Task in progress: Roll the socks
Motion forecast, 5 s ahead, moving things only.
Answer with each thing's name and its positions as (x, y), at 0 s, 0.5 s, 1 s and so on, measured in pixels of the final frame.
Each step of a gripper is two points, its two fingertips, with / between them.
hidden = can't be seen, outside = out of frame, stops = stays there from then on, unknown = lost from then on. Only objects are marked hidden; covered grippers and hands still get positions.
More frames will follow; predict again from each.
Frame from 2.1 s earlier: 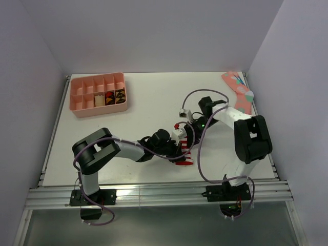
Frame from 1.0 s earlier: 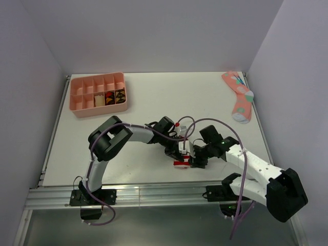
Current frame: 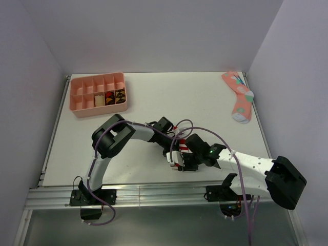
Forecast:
red and white striped sock: (181, 154) (180, 153) (180, 154) (181, 155) (182, 156) (183, 157) (184, 157) (186, 158) (189, 159) (191, 161) (188, 160)
robot's left gripper: (181, 164)/(181, 164) (180, 164)/(180, 163) (175, 156)/(177, 155) (165, 150)/(167, 149) (172, 154)/(175, 156) (178, 159)/(182, 163) (180, 163)/(183, 168) (183, 165)/(185, 169) (189, 168)/(189, 168) (189, 170)/(189, 170) (186, 167)/(186, 167)
robot's right gripper: (182, 169)/(182, 164) (182, 168)/(181, 164) (184, 166)/(183, 163) (185, 167)/(185, 165) (185, 165)/(185, 164) (185, 166)/(186, 165) (187, 167)/(187, 166) (188, 167)/(188, 166) (191, 168)/(192, 165) (190, 141)/(194, 137) (200, 134)/(206, 129)

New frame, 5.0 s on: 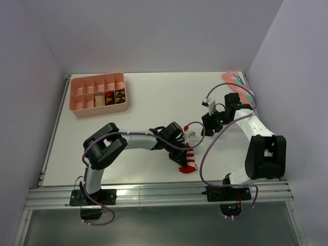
red and white striped sock: (188, 160) (187, 158) (185, 157) (184, 156) (182, 156) (182, 154) (184, 153) (185, 154) stops
robot's left gripper: (186, 167)/(186, 167) (183, 163)/(183, 163) (183, 163)/(183, 163) (183, 163)/(183, 163) (183, 162)/(183, 162) (180, 157)/(181, 157) (183, 155)/(184, 155) (183, 153)/(185, 153) (180, 152)/(184, 155) (184, 153)/(188, 158) (185, 157)/(188, 162)
robot's right gripper: (201, 135)/(206, 129) (202, 152)/(203, 143) (194, 168)/(193, 158) (191, 170)/(189, 160) (188, 165)/(188, 162) (187, 161)/(187, 158) (190, 158)/(190, 157) (190, 161)/(190, 161) stops

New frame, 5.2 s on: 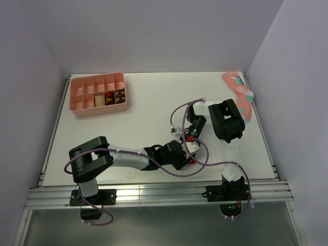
robot's left gripper: (185, 157)/(188, 163) (189, 160)/(190, 162) (191, 162)/(192, 164) (191, 164)/(192, 165) (189, 163)/(190, 163) (188, 162)/(188, 162) (187, 161)/(188, 161) (187, 161)/(188, 161) (186, 161)/(187, 161) (181, 154)/(183, 154) (170, 146)/(172, 145)
robot's right gripper: (191, 159)/(192, 159) (193, 160)/(193, 159) (189, 154)/(191, 150) (197, 133)/(201, 129) (201, 147)/(204, 141) (199, 160)/(200, 151) (194, 165)/(194, 155) (192, 167)/(191, 158) (191, 165)/(191, 160) (190, 162)/(190, 158) (192, 160)/(192, 157)

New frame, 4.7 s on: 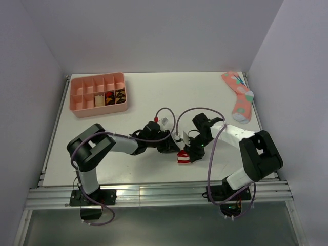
red and white striped sock: (185, 156) (187, 156) (187, 155) (189, 155) (190, 155) (190, 155) (189, 156) (190, 157) (194, 154) (198, 154) (199, 154)
robot's left gripper: (177, 151)/(180, 150) (168, 146)/(171, 147) (175, 148)/(179, 151) (182, 153)/(185, 158) (184, 152)/(188, 157) (183, 150)/(188, 158) (183, 150)/(188, 158) (189, 156)/(189, 157) (194, 155)/(194, 155) (198, 153)/(198, 153) (198, 153)/(198, 153)
robot's right gripper: (191, 161)/(191, 158) (192, 159)/(192, 157) (191, 158)/(192, 157) (191, 158)/(192, 157) (193, 158)/(194, 157) (193, 158)/(194, 157) (192, 158)/(193, 157) (192, 160)/(194, 158) (196, 154)/(201, 150) (198, 134)/(204, 130) (215, 131)/(219, 128)

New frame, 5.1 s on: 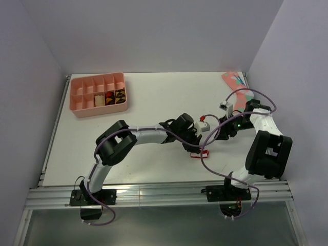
red and white striped sock: (199, 154) (199, 154) (199, 155) (198, 155) (198, 156) (197, 156) (196, 157) (194, 157) (193, 155) (189, 152) (187, 149)
robot's left gripper: (198, 153)/(198, 153) (198, 153)/(198, 153) (198, 155)/(198, 155) (197, 155)/(197, 155) (197, 155)/(197, 155) (196, 155)/(196, 155) (196, 156)/(196, 156) (191, 152)/(193, 152) (177, 146)/(181, 144) (181, 155)/(187, 149) (183, 153)/(187, 146)
robot's right gripper: (214, 138)/(218, 135) (212, 155)/(215, 147) (209, 158)/(211, 148) (206, 164)/(206, 153) (203, 163)/(203, 152) (203, 161)/(202, 153) (202, 160)/(201, 154) (200, 158)/(200, 153) (200, 157)/(199, 152) (196, 154)/(196, 149) (193, 153)/(194, 149)

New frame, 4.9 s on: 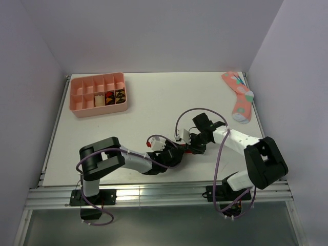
red and white striped sock: (187, 149) (186, 149) (187, 149) (187, 150) (185, 150) (175, 142) (133, 88) (97, 81) (82, 89) (90, 98) (89, 99)
robot's left gripper: (182, 153)/(186, 146) (186, 152)/(189, 146) (186, 152)/(190, 146) (187, 152)/(190, 146) (188, 151)/(190, 147) (177, 146)/(180, 142) (137, 89)/(140, 85) (92, 80)/(97, 78) (77, 87)/(82, 85) (88, 96)/(93, 95) (87, 97)/(91, 96)
robot's right gripper: (193, 153)/(194, 149) (193, 152)/(194, 148) (193, 153)/(194, 149) (192, 155)/(193, 151) (192, 157)/(193, 152) (190, 148)/(194, 137) (195, 123)/(201, 113) (197, 122)/(203, 113) (195, 125)/(201, 117) (193, 125)/(198, 118) (192, 126)/(197, 119)

